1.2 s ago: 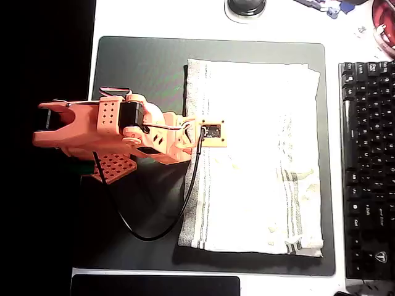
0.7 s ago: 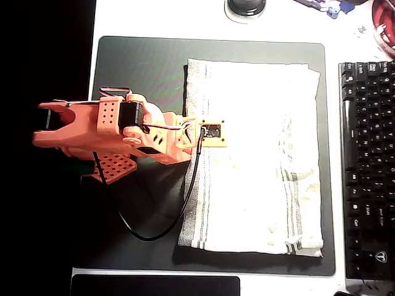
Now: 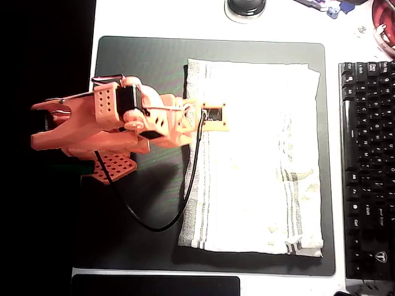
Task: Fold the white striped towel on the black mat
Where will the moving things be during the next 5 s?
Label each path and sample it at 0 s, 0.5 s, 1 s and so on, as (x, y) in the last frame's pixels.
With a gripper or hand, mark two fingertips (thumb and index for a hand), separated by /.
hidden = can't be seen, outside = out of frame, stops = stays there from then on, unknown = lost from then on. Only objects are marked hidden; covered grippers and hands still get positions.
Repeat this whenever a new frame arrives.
white striped towel: (252, 157) (252, 157) (252, 157) (252, 157) (252, 157) (253, 156) (253, 155) (253, 164) (252, 180) (252, 197) (249, 209)
orange robot gripper: (195, 141)/(195, 136) (215, 99)/(215, 91) (242, 74)/(243, 56) (250, 73)/(251, 49) (246, 77)/(248, 58) (247, 76)/(248, 63) (249, 74)/(250, 66) (248, 105)/(249, 100) (246, 158)/(247, 153) (243, 212)/(245, 207) (234, 245)/(236, 240)
human hand: outside (2, 285)/(7, 270) (34, 256)/(54, 235) (54, 243)/(78, 221) (61, 242)/(84, 224) (46, 260)/(68, 243) (25, 282)/(47, 264) outside outside outside outside

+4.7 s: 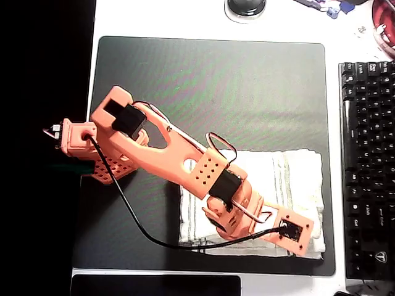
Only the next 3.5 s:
white striped towel: (251, 203) (247, 212) stops
orange robot gripper: (242, 233)/(244, 229) (228, 253)/(231, 247) (225, 232)/(231, 213) (226, 177)/(228, 157) (222, 140)/(219, 122) (210, 135)/(205, 120) (203, 143)/(200, 131) (196, 150)/(195, 143)

